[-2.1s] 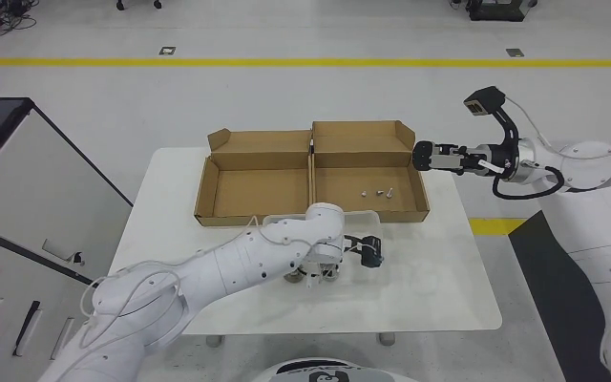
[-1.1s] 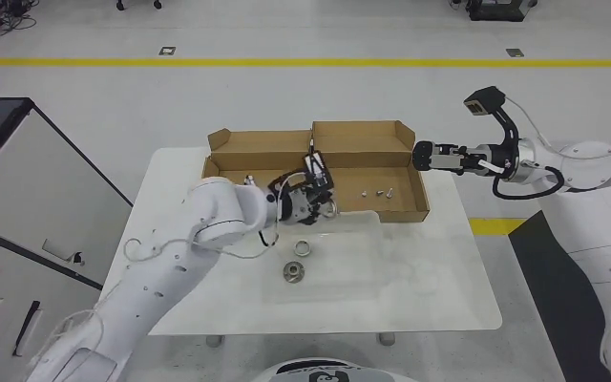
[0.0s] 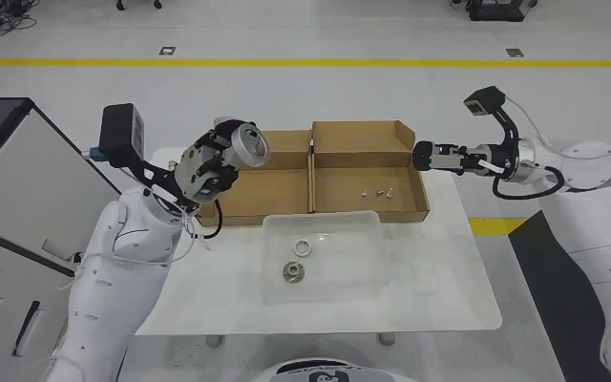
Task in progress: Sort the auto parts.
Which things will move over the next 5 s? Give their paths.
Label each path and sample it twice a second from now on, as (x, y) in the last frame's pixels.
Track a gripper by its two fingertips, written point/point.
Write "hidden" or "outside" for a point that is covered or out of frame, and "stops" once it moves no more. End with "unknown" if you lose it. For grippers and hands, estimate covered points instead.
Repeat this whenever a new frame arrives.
silver metal ring: (250, 145) (197, 138) (155, 132) (162, 130) (110, 128) (189, 142) (185, 144) (180, 140) (179, 138) (179, 138) (221, 151)
robot's left gripper: (254, 126)/(254, 127) (204, 116)/(204, 117) (168, 101)/(168, 101) (232, 104)/(233, 104) (122, 99)/(121, 100) (237, 126)/(237, 127) (182, 111)/(182, 112) stops

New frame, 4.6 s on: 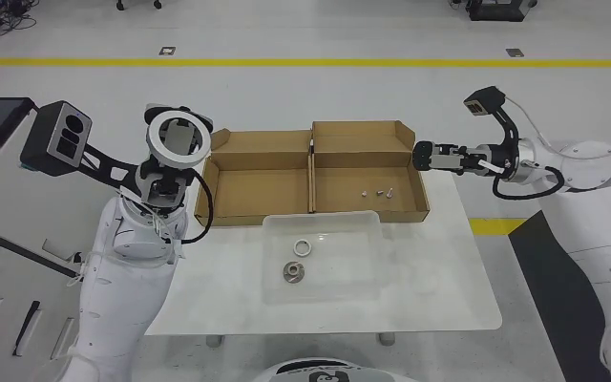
silver metal ring: (179, 138) (231, 154) (284, 169) (307, 176) (309, 178) (303, 182) (293, 187) (284, 192) (283, 197) stops
robot's left gripper: (186, 112)/(185, 113) (202, 112)/(202, 113) (301, 148)/(301, 149) (311, 168)/(311, 169) (310, 170)/(310, 171) (304, 165)/(304, 165) (278, 166)/(278, 166) (278, 181)/(278, 182) (276, 184)/(281, 197) (270, 149)/(289, 189) (282, 130)/(297, 174)

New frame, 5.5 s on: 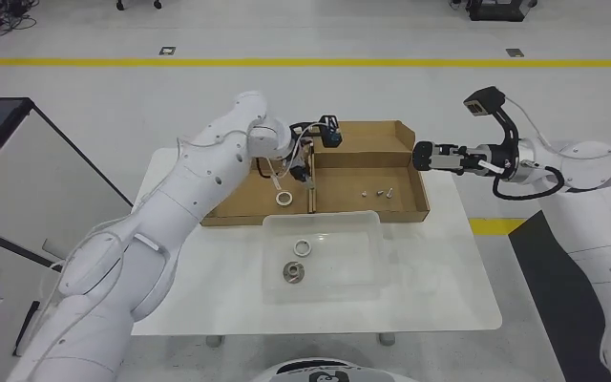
silver metal ring: (302, 247) (302, 247) (302, 247) (302, 247) (302, 247) hidden hidden hidden hidden (315, 258) (315, 256)
robot's left gripper: (301, 141)/(312, 189) (302, 142)/(313, 191) (320, 170)/(325, 224) (295, 211)/(293, 269) (306, 238)/(303, 265) (310, 237)/(308, 257) (308, 235)/(307, 251) (304, 235)/(302, 248) (315, 246)/(314, 261) (312, 241)/(311, 257) (312, 242)/(312, 258)

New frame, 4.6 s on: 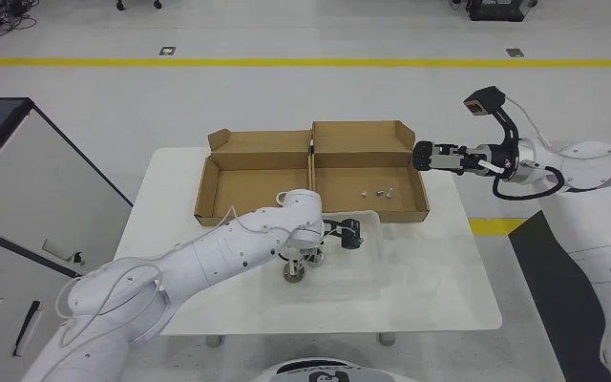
silver metal ring: (315, 258) (315, 256) (315, 254) (321, 246) (336, 224) (343, 190) (341, 171) (308, 111) (264, 96) (210, 85) (221, 94)
robot's left gripper: (312, 241)/(312, 256) (313, 242)/(312, 257) (312, 248)/(312, 255) (319, 236)/(319, 237) (337, 221)/(337, 221) (348, 178)/(348, 179) (351, 162)/(351, 162) (325, 100)/(325, 100) (273, 70)/(272, 71) (266, 78)/(265, 79) (263, 79)/(262, 80)

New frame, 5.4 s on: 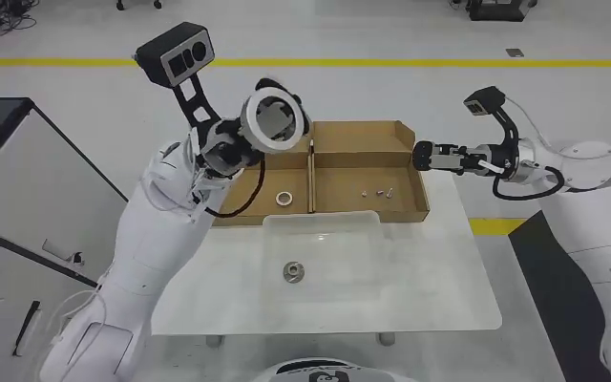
silver metal ring: (272, 120) (257, 119) (260, 120) (264, 121) (287, 119) (310, 116) (302, 132) (286, 154) (270, 173) (261, 186) (261, 192)
robot's left gripper: (296, 102)/(295, 103) (281, 100)/(280, 101) (296, 106)/(295, 107) (288, 103)/(287, 104) (327, 106)/(326, 107) (320, 107)/(320, 107) (289, 152)/(290, 153) (281, 159)/(281, 159) (265, 169)/(265, 169) (256, 182)/(256, 182) (253, 180)/(263, 194)

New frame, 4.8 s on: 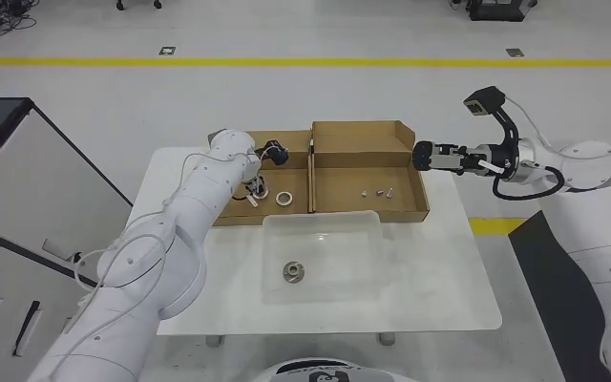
robot's left gripper: (256, 187)/(256, 187) (248, 161)/(273, 193) (273, 132)/(294, 171) (298, 137)/(314, 181) (300, 164)/(320, 217) (302, 169)/(320, 222) (289, 206)/(297, 265) (291, 221)/(293, 279) (291, 232)/(291, 273) (290, 251)/(290, 281) (291, 257)/(292, 284)

